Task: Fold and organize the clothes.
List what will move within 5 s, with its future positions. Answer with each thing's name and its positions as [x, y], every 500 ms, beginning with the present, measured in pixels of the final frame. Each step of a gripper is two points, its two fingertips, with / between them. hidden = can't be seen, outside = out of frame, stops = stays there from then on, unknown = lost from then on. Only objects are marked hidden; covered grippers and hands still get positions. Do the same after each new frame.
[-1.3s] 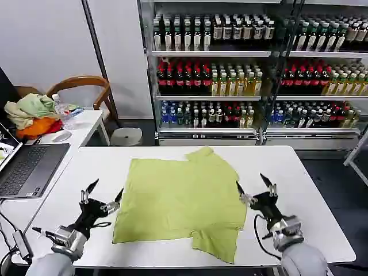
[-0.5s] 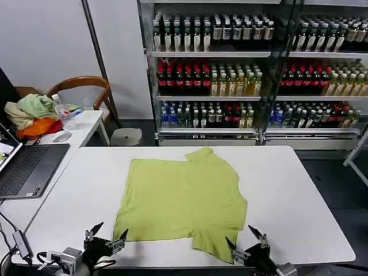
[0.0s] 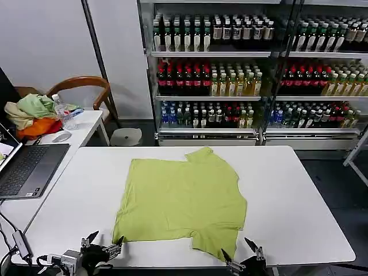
robot's left gripper: [102, 233]/[123, 237] [111, 237]/[112, 237] [116, 238]/[117, 239] [117, 239]/[118, 239] [110, 246]/[111, 247] [108, 238]/[109, 238] [113, 212]/[114, 213] [118, 202]/[119, 202] [113, 197]/[131, 202] [106, 197]/[125, 201] [109, 209]/[128, 214]
robot's right gripper: [221, 249]/[240, 239] [227, 246]/[227, 246] [226, 246]/[226, 246] [224, 245]/[224, 245] [228, 252]/[228, 252] [231, 229]/[231, 229] [231, 200]/[231, 200] [226, 192]/[226, 192] [214, 196]/[232, 189] [223, 194]/[240, 188] [224, 209]/[242, 203]

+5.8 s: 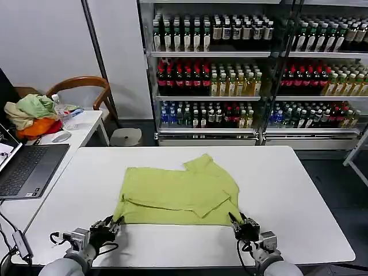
green T-shirt: [179, 194] [181, 204] [179, 214] [181, 215] [181, 215] [181, 215] [181, 215] [180, 215] [178, 214] stops
robot's left gripper: [118, 220]/[119, 220] [116, 229]/[117, 230] [104, 242]/[125, 249] [105, 227]/[127, 236] [114, 200]/[134, 208] [115, 185]/[132, 189] [117, 181]/[133, 184] [124, 184]/[125, 184] [126, 185]/[126, 185] stops
robot's right gripper: [233, 214]/[233, 214] [235, 224]/[235, 224] [225, 236]/[245, 228] [234, 223]/[255, 215] [229, 186]/[248, 182] [210, 165]/[227, 162] [206, 166]/[222, 164] [209, 167]/[209, 167] [209, 168]/[209, 168] [205, 164]/[210, 164] [201, 165]/[216, 163]

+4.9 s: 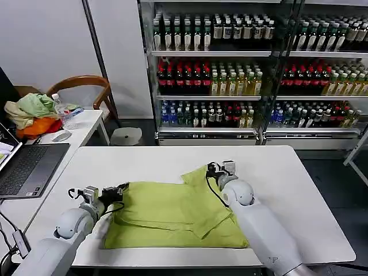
green T-shirt: [178, 213] [177, 214] [177, 214] [177, 214] [177, 215] [176, 217] [176, 221] stops
robot's left gripper: [128, 186]/[129, 187] [129, 186]/[129, 186] [129, 186]/[129, 186] [128, 186]/[129, 186] [125, 184]/[126, 184] [122, 188]/[123, 188] [124, 197]/[125, 198] [124, 205]/[125, 205] [124, 206]/[125, 206] [122, 208]/[123, 209] [115, 206]/[132, 212]
robot's right gripper: [200, 165]/[216, 163] [202, 165]/[211, 164] [204, 169]/[204, 169] [204, 169]/[204, 169] [209, 167]/[209, 167] [214, 177]/[214, 177] [215, 190]/[215, 190] [216, 197]/[216, 197] [216, 201]/[216, 201] [217, 207]/[217, 207] [210, 214]/[229, 209]

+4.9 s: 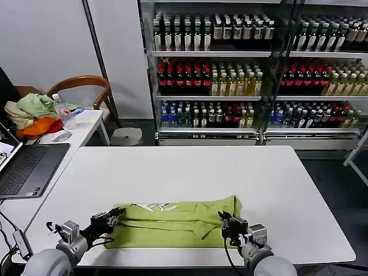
green T-shirt: [175, 224] [175, 224] [175, 224] [175, 224] [176, 224] [177, 224] [173, 224] [154, 222] [128, 218] [123, 217] [134, 218]
robot's left gripper: [115, 206]/[132, 213] [114, 203]/[132, 209] [109, 208]/[129, 209] [109, 215]/[129, 214] [116, 214]/[122, 214] [122, 220]/[123, 220] [126, 218]/[127, 218] [107, 207]/[108, 207] [63, 193]/[65, 193] [83, 191]/[85, 191] [123, 197]/[124, 198]
robot's right gripper: [209, 215]/[228, 209] [218, 206]/[238, 200] [223, 204]/[243, 197] [223, 204]/[244, 197] [225, 202]/[246, 195] [225, 201]/[246, 194] [225, 201]/[246, 193] [224, 196]/[245, 188] [226, 190]/[247, 182] [228, 191]/[249, 183] [231, 192]/[252, 185]

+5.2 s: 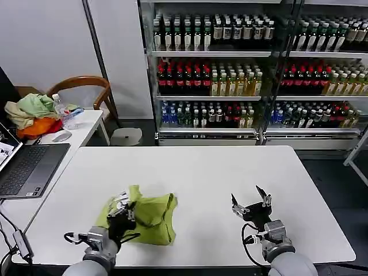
green T-shirt: [138, 219] [141, 219] [141, 219] [141, 219] [141, 219] [141, 219] [141, 219] [140, 217] [130, 214] [87, 209] [82, 211]
robot's left gripper: [135, 201]/[136, 201] [151, 202]/[152, 202] [148, 198]/[168, 203] [147, 185]/[167, 189] [115, 197]/[135, 198] [106, 207]/[126, 207] [115, 213]/[116, 213] [118, 215]/[119, 215] [111, 199]/[112, 199] [66, 189]/[67, 189] [85, 194]/[86, 194]
robot's right gripper: [231, 193]/[252, 186] [231, 194]/[251, 186] [231, 192]/[251, 185] [230, 191]/[251, 183] [232, 188]/[253, 180] [231, 188]/[252, 180] [231, 188]/[252, 181] [231, 189]/[252, 181] [230, 187]/[251, 179] [226, 185]/[246, 177] [229, 190]/[249, 182]

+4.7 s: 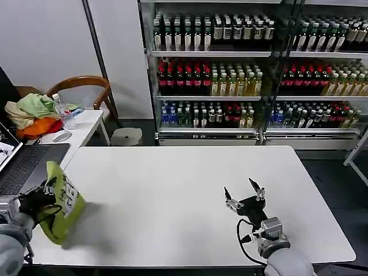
green T-shirt: [60, 204] [97, 216] [138, 214] [157, 215] [157, 215] [157, 215] [157, 215] [157, 215] [156, 215] [158, 215] [172, 209]
robot's left gripper: [54, 180]/[56, 180] [118, 205]/[119, 205] [153, 198]/[173, 205] [176, 183]/[196, 190] [131, 168]/[151, 173] [86, 169]/[109, 173] [76, 172]/[99, 175] [74, 174]/[97, 177] [75, 176]/[98, 178] [76, 177]/[99, 179] [79, 177]/[101, 179]
robot's right gripper: [224, 186]/[245, 178] [231, 191]/[252, 184] [236, 186]/[257, 179] [237, 179]/[258, 172] [230, 175]/[250, 168] [196, 195]/[215, 189] [180, 212]/[198, 208] [173, 215]/[190, 213] [180, 215]/[180, 215] [181, 215]/[181, 215] [195, 202]/[195, 202]

